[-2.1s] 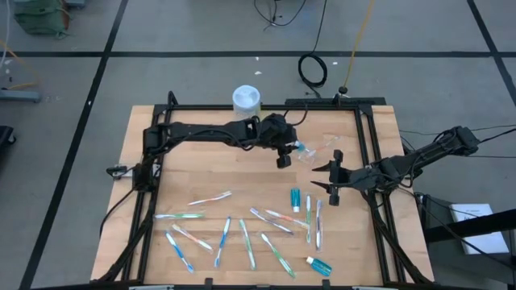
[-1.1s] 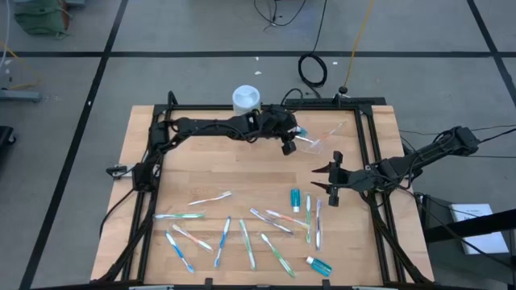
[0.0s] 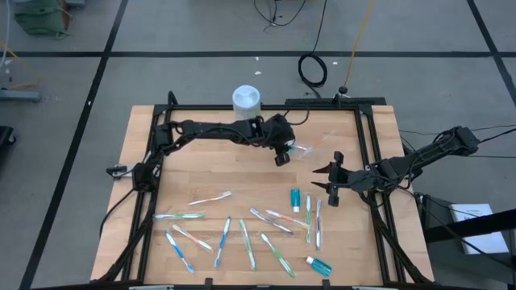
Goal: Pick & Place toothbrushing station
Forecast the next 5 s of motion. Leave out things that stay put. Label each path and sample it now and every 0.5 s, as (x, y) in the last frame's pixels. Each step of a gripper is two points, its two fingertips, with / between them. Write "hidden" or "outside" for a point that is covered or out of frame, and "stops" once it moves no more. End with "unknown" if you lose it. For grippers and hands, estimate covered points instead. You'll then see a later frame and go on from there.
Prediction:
clear plastic toothbrush holder: (293, 150) (288, 156) stops
teal toothpaste tube: (290, 147) hidden hidden (285, 160) stops
robot's left gripper: (289, 143)/(290, 148) (282, 153)/(283, 158) (283, 152)/(284, 160) (271, 143)/(273, 150) (241, 144)/(243, 150) (233, 165)/(235, 171) (232, 167)/(233, 172) (235, 167)/(236, 173) (238, 160)/(239, 166) (241, 153)/(242, 158) (241, 149)/(242, 155)
robot's right gripper: (312, 182)/(313, 172) (312, 182)/(313, 172) (312, 182)/(313, 172) (311, 183)/(312, 174) (310, 188)/(311, 179) (310, 189)/(310, 180) (308, 188)/(308, 177) (308, 188)/(308, 177) (303, 192)/(303, 182) (286, 212)/(286, 202) (300, 248)/(302, 239)

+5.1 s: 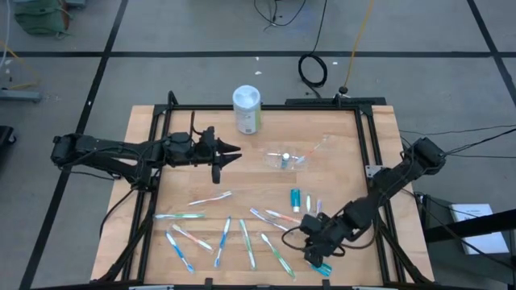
teal toothpaste tube: (319, 266) (319, 266) (319, 266) (319, 266) (318, 265) (318, 261) (318, 259) hidden (291, 158) (291, 143) (289, 147)
robot's right gripper: (303, 251)/(306, 242) (313, 262)/(317, 255) (307, 261)/(310, 253) (311, 268)/(313, 259) (310, 265)/(311, 255) (312, 261)/(312, 252) (312, 261)/(312, 257) (288, 205)/(289, 200) (282, 152)/(286, 148) (284, 138)/(287, 135) (284, 141)/(287, 138)

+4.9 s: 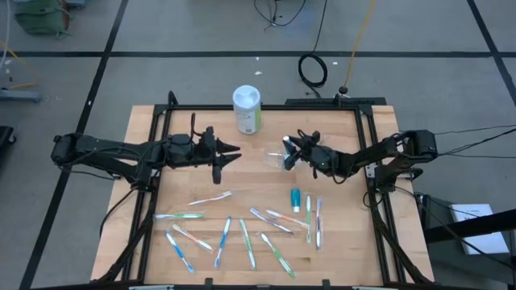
white and peach toothbrush: (210, 199) (210, 199) (210, 199) (210, 199) (210, 199) (210, 199) (212, 199) (234, 188) (269, 169) (283, 157) (289, 151)
robot's left gripper: (241, 149)/(242, 154) (241, 149)/(242, 154) (241, 152)/(243, 158) (247, 167)/(248, 172) (252, 179)/(253, 185) (218, 189)/(220, 194) (221, 196)/(223, 200) (234, 196)/(235, 196) (276, 170)/(276, 170) (283, 156)/(283, 157) (290, 150)/(290, 151)
robot's right gripper: (283, 140)/(287, 137) (283, 143)/(289, 138) (284, 145)/(291, 137) (291, 180)/(294, 170) (301, 204)/(301, 193) (300, 203)/(299, 192) (299, 203)/(299, 192) (299, 203)/(299, 192) (297, 193)/(299, 183) stops

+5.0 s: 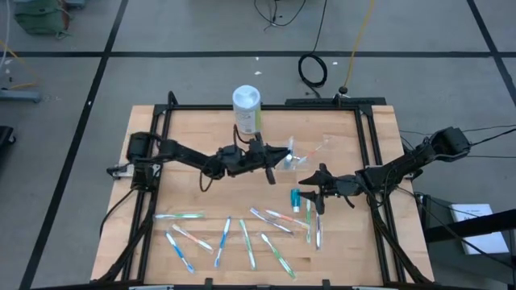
white and peach toothbrush: (289, 151) (288, 147) (285, 137) (281, 129) (281, 138) (281, 148) (281, 150) (280, 140) (286, 141) (278, 143) (280, 143)
robot's left gripper: (290, 150)/(290, 151) (289, 144)/(289, 145) (287, 139)/(287, 140) (274, 124)/(274, 124) (269, 139)/(269, 139) (273, 150)/(273, 151) (281, 149)/(282, 149) (281, 139)/(281, 139) (287, 136)/(287, 137) (279, 138)/(281, 141) (265, 137)/(270, 144)

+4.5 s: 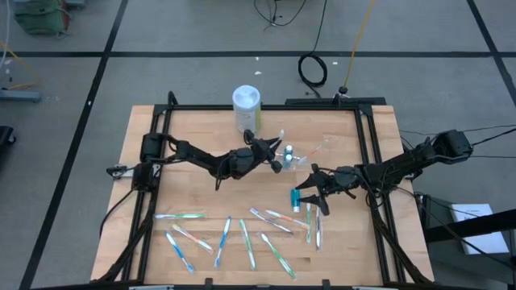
purple and white toothbrush: (318, 225) (318, 225) (318, 225) (318, 225) (319, 225) (318, 217) (313, 180) (308, 164) (304, 154) stops
robot's left gripper: (279, 138)/(281, 141) (265, 137)/(270, 144) (253, 140)/(258, 148) (255, 139)/(259, 147) (257, 143)/(261, 151) (256, 143)/(260, 151) (255, 149)/(259, 157) stops
robot's right gripper: (297, 199)/(295, 189) (294, 196)/(293, 186) (288, 222)/(285, 210) (302, 209)/(303, 198) (314, 211)/(321, 204) (317, 206)/(321, 202) (312, 181)/(312, 181) (312, 144)/(312, 144) (304, 139)/(304, 139) (298, 146)/(298, 146) (304, 150)/(304, 150)

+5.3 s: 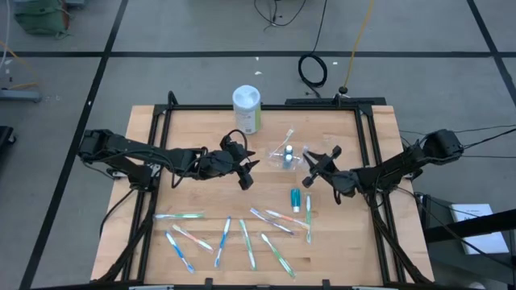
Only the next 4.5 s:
purple and white toothbrush: (304, 155) (298, 158) (295, 159) stops
robot's left gripper: (256, 153)/(260, 161) (256, 155)/(260, 162) (257, 161)/(261, 169) (260, 171)/(261, 180) (253, 204)/(251, 213) (228, 210)/(227, 219) (187, 211)/(189, 219) (201, 232)/(200, 241) (198, 238)/(198, 247) (178, 233)/(187, 234)
robot's right gripper: (303, 153)/(305, 151) (304, 157)/(310, 151) (307, 162)/(313, 154) (301, 185)/(302, 174) stops

